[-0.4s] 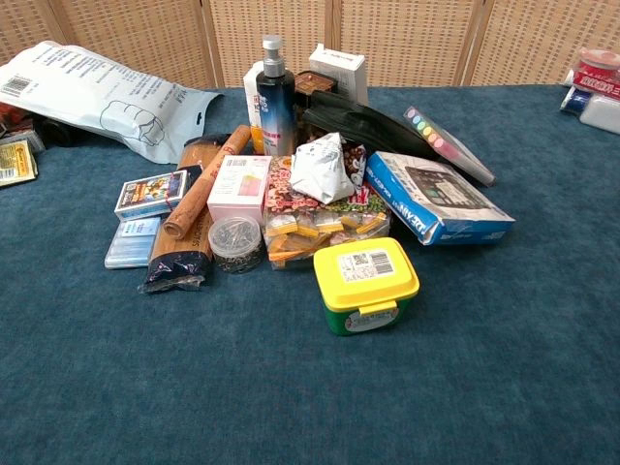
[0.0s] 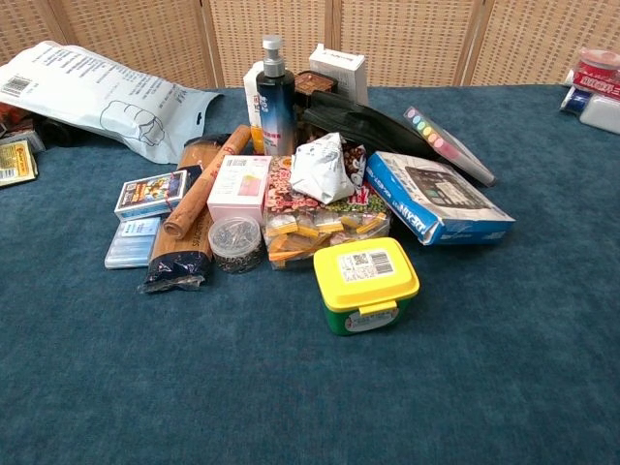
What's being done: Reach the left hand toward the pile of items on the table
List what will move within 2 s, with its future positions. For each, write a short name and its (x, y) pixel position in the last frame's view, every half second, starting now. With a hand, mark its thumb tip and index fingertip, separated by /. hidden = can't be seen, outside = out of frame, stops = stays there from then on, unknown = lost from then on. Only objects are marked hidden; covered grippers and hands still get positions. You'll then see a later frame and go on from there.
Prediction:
colorful card box: (152, 195) (152, 195) (152, 195) (169, 183) (152, 103)
left robot hand: outside (70, 209)/(97, 112) (120, 223)/(143, 133) (161, 210)/(173, 155) (146, 139)/(149, 78)

